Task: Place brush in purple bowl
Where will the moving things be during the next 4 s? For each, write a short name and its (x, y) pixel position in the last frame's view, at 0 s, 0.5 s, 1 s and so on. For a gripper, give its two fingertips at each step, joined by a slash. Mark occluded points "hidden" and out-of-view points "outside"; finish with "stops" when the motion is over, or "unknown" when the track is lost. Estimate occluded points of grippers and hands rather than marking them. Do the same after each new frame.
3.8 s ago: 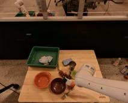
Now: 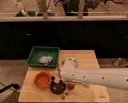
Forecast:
white dish brush with dark bristles: (62, 79) (62, 79) (58, 82) (56, 84) (55, 86) (54, 87) stops
robot's right gripper: (65, 81)/(65, 80) (65, 81)/(65, 80) (62, 83)/(62, 82) (60, 84)/(60, 83) (58, 85)/(58, 84) (57, 86)/(56, 85) (56, 86)/(55, 85) (58, 88)/(54, 83) (60, 91)/(53, 79)

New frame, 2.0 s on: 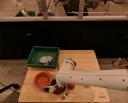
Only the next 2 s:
robot's right gripper: (58, 85)/(58, 84) (57, 86)/(56, 85) (56, 86)/(55, 85) (58, 88)/(54, 83) (60, 91)/(53, 79)

